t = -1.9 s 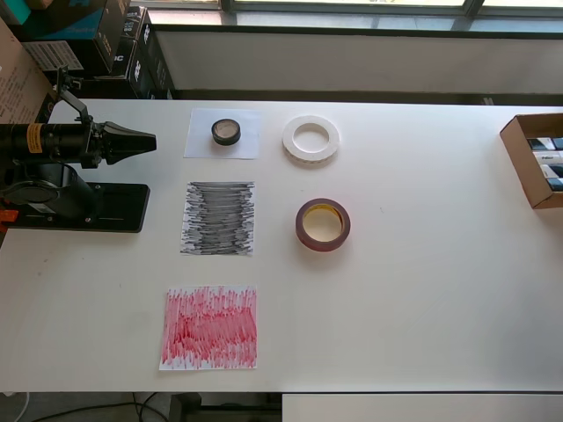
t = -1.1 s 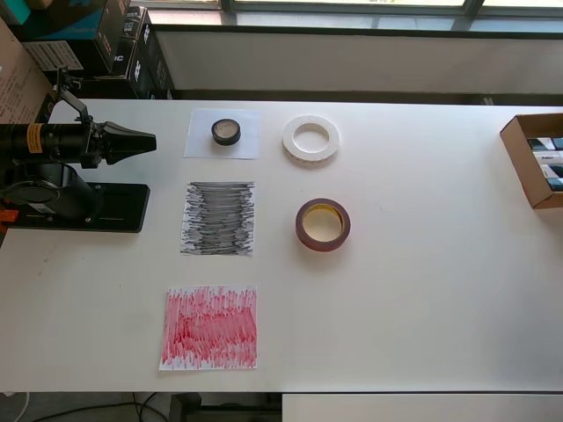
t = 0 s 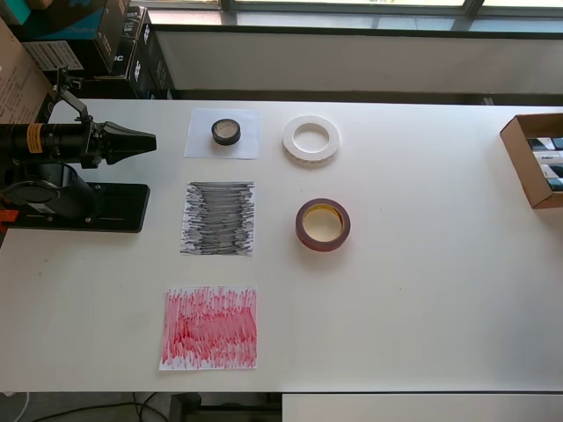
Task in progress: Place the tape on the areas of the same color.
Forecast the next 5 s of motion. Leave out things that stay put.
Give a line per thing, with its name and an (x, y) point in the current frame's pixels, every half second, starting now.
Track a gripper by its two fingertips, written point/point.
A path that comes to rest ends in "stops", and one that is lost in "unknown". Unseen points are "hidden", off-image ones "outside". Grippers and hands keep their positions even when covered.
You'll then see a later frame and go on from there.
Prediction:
robot's right gripper: (155, 141)/(155, 141) (155, 141)/(155, 141) (155, 141)/(155, 141) (138, 93)/(138, 93) (176, 0)/(176, 0) outside outside (259, 63)/(259, 63) (227, 128)/(227, 128) (225, 131)/(225, 132) (230, 128)/(230, 128)

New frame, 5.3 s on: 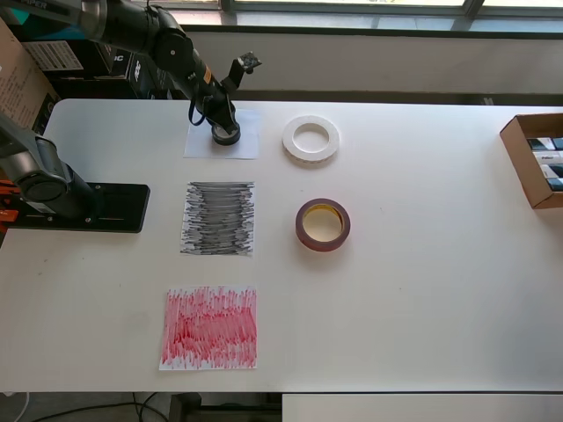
small black tape roll: (226, 132) (226, 132) (226, 132) (226, 132) (226, 132) (226, 132) (225, 131) (224, 131) (248, 143) (244, 196) (233, 212)
robot's right gripper: (230, 124)/(232, 126) (231, 128)/(236, 135) (226, 123)/(233, 130) (222, 130)/(228, 138) (222, 129)/(227, 137) (225, 134)/(230, 143) (226, 139)/(228, 142) (227, 137)/(228, 140) (252, 147)/(253, 150) (250, 205)/(250, 208) (234, 220)/(235, 224)

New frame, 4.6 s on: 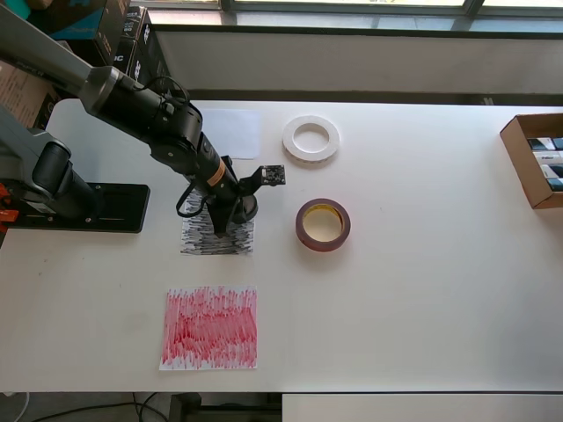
small black tape roll: (242, 207) (231, 213) (223, 214) stops
robot's right gripper: (241, 213)/(241, 217) (234, 220)/(235, 223) (227, 217)/(229, 220) (227, 217)/(229, 220) (225, 214)/(232, 223) (237, 188)/(245, 196) (272, 151)/(278, 160) (282, 164)/(283, 176) (306, 181)/(304, 194) (313, 220)/(309, 234) (309, 231)/(304, 244)

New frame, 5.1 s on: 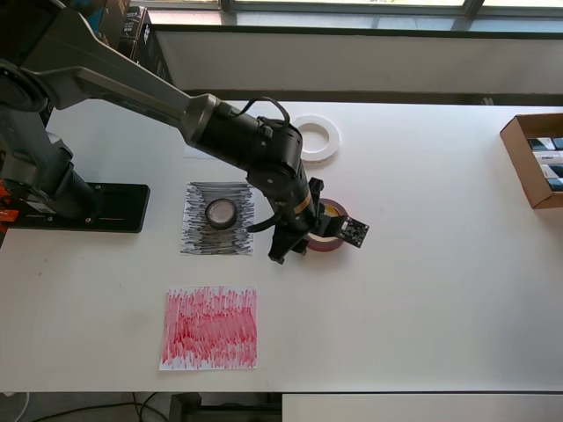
red tape roll: (323, 225) (323, 225) (323, 225) (323, 225) (323, 225) (326, 229) (330, 223) (309, 240) (206, 284) (177, 310) (187, 329)
robot's right gripper: (309, 232)/(303, 246) (327, 239)/(322, 252) (326, 232)/(322, 245) (326, 232)/(321, 245) (321, 235)/(317, 247) (318, 243)/(315, 250) (322, 241)/(321, 246) (303, 261)/(302, 267) (197, 305)/(195, 311) (165, 335)/(161, 341) (176, 355)/(173, 362)

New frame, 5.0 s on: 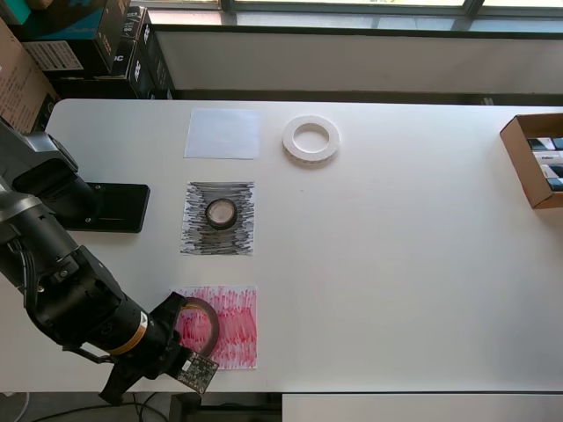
red tape roll: (187, 329) (202, 330) (211, 333) (219, 334) (221, 329) (217, 325) (215, 327) stops
robot's right gripper: (176, 355)/(173, 362) (190, 357)/(187, 363) (197, 350)/(195, 356) (208, 362)/(205, 369) (213, 353)/(210, 359) (205, 350)/(203, 356) (205, 351)/(202, 357) (210, 344)/(205, 357) (208, 347)/(202, 361) (255, 288)/(252, 303) (296, 177)/(297, 188)

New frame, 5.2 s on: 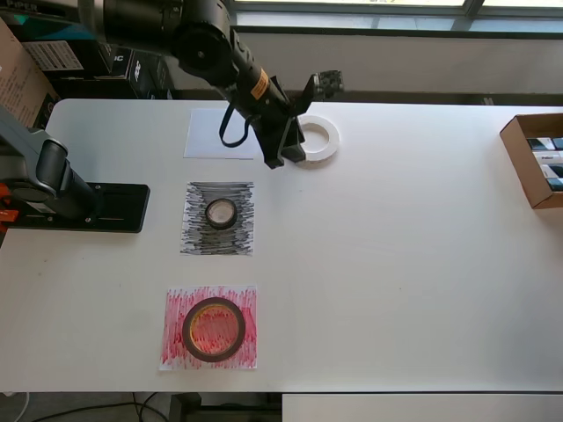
white tape roll: (311, 139) (311, 139) (311, 139) (311, 139) (311, 139) (311, 139) (311, 138) (311, 137) (302, 129) (289, 114) (281, 105)
robot's right gripper: (299, 142)/(300, 152) (310, 110)/(311, 120) (315, 130)/(315, 139) (314, 138)/(313, 147) (312, 149)/(310, 157) (309, 153)/(307, 161) (305, 149)/(303, 157) (306, 151)/(305, 158) (307, 141)/(307, 147) (302, 140)/(304, 145) (275, 109)/(279, 113)

